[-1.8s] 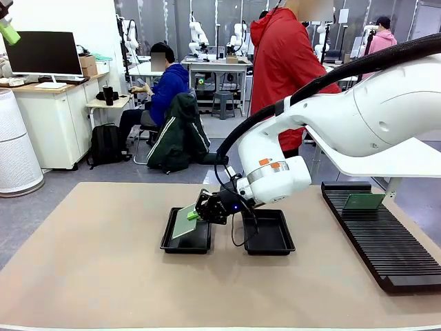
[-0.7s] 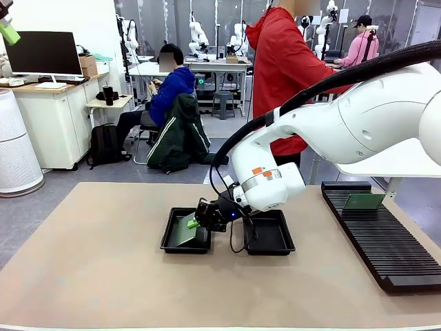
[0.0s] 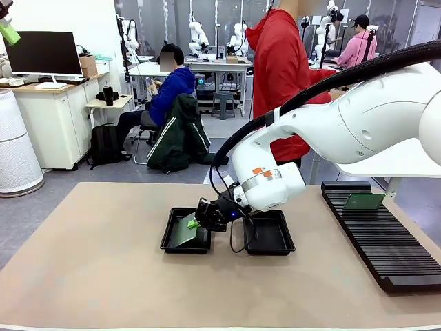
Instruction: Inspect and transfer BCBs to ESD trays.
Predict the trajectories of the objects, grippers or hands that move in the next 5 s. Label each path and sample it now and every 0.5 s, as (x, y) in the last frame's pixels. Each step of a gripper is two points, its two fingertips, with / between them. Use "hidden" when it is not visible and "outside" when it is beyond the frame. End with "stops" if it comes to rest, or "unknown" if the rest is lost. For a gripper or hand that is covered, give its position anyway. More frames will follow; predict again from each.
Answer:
robot's left gripper: (12, 42)/outside (12, 42)/outside (12, 42)/outside (12, 42)/outside (12, 42)/outside (12, 42)/outside (12, 42)/outside (12, 42)/outside (12, 42)/outside (12, 42)/outside (54, 69)/(11, 80)
robot's right gripper: (190, 226)/(190, 225) (197, 230)/(189, 222) (202, 225)/(185, 212) (217, 221)/(192, 208) (224, 213)/(196, 201) (229, 212)/(200, 201) (229, 212)/(200, 201) (229, 212)/(200, 201) (229, 212)/(200, 201) (229, 212)/(200, 201) (239, 202)/(210, 189)

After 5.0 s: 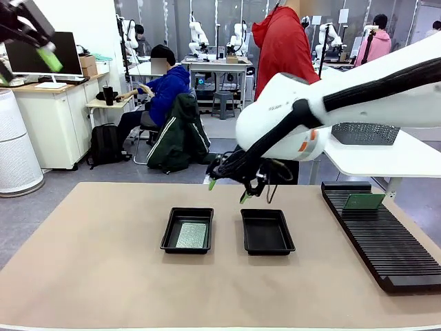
robot's left gripper: (54, 69)/(11, 80) (126, 125)/(86, 131) (167, 164)/(132, 169) (176, 189)/(144, 191) (181, 211)/(152, 210) (175, 221)/(148, 218) (180, 225)/(154, 222) (181, 225)/(155, 223) (181, 225)/(155, 223) (179, 227)/(156, 224) (177, 228)/(158, 226)
robot's right gripper: (239, 202)/(210, 189) (272, 187)/(244, 169) (292, 185)/(265, 165) (288, 186)/(261, 166) stops

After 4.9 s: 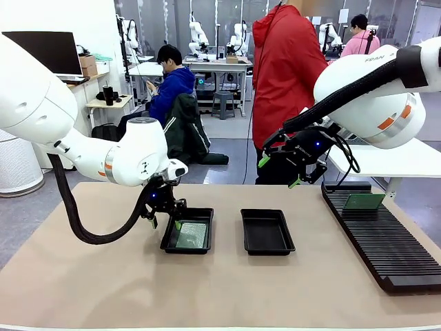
green circuit board: (192, 235) (192, 235) (192, 235) (189, 236) (188, 237) (189, 237) (187, 234) (184, 230) (173, 227) (143, 226) (106, 230)
black plastic tray: (188, 230) (188, 230) (188, 230) (186, 231) (186, 232) (186, 232) (184, 229) (181, 225) (169, 221) (139, 221) (101, 225)
robot's left gripper: (177, 227)/(158, 226) (174, 228)/(161, 227) (171, 228)/(165, 228) (169, 228)/(168, 228) (170, 228)/(169, 228) (170, 228)/(169, 228) (170, 228)/(169, 228) (169, 223)/(168, 223) (158, 218)/(157, 218) (125, 218)/(125, 218) (82, 223)/(81, 223)

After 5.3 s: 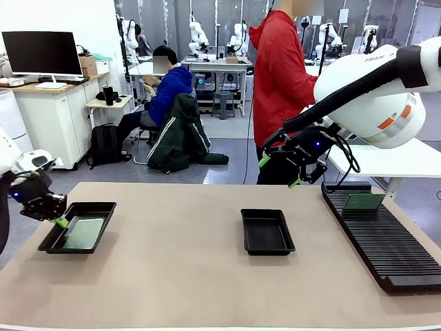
robot's left gripper: (65, 226)/(64, 226) (59, 230)/(58, 230) (62, 233)/(61, 233) (63, 233)/(62, 233) (63, 233)/(62, 233) (70, 230)/(54, 234) (71, 228)/(48, 233) (69, 224)/(42, 227) (66, 213)/(36, 213) (63, 201)/(31, 200) (63, 203)/(32, 202)

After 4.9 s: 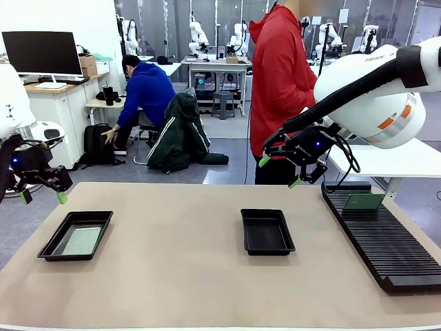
robot's right gripper: (288, 185)/(261, 165) (288, 185)/(261, 165) (288, 185)/(261, 165) (293, 184)/(265, 166) (403, 153)/(378, 152) outside outside outside outside (408, 142)/(426, 161) (381, 168)/(395, 187)

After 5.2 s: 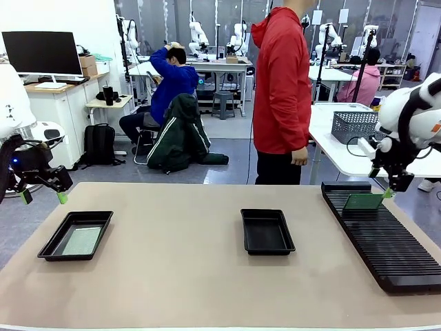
robot's right gripper: (374, 177)/(387, 195) (361, 185)/(374, 202) (362, 189)/(374, 207) (360, 189)/(372, 206) (361, 191)/(371, 206) (364, 196)/(370, 206) (365, 197)/(369, 203) stops

